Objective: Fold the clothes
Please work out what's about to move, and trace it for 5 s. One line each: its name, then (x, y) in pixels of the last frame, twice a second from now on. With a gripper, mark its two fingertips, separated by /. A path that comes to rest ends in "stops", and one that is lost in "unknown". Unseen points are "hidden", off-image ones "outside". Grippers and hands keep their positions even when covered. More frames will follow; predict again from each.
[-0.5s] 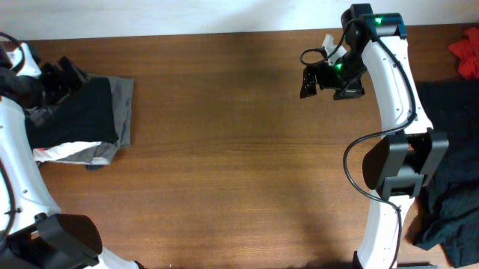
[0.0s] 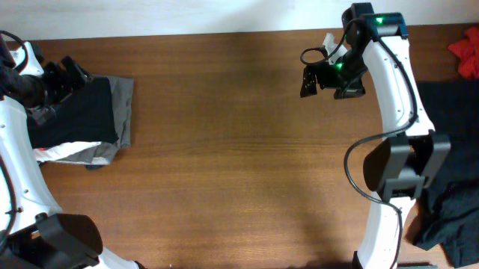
robot's left gripper: (62, 103)/(92, 78) (62, 103)/(92, 78) (62, 103)/(92, 78) (62, 103)/(92, 78) (62, 103)/(92, 78) (62, 103)/(92, 78) (62, 103)/(92, 78) (62, 103)/(92, 78) (62, 103)/(92, 78) (61, 103)/(92, 77) (41, 109)/(92, 92)
robot's right gripper: (302, 94)/(334, 95) (326, 98)/(372, 82) (384, 212)/(443, 179) (353, 202)/(404, 179) (330, 164)/(373, 149) (336, 159)/(377, 155) (337, 158)/(377, 156) (335, 162)/(373, 161) stops

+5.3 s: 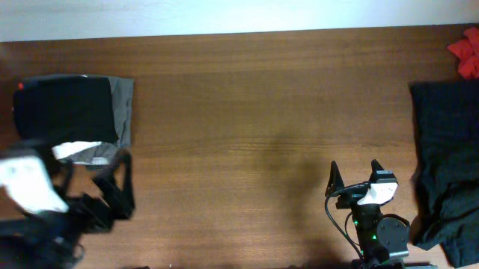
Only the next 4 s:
robot's left gripper: (79, 162)/(130, 155) (120, 163)/(157, 158) (118, 159)/(155, 157) (104, 170)/(141, 160) (110, 172)/(151, 166) (118, 172)/(160, 170) stops

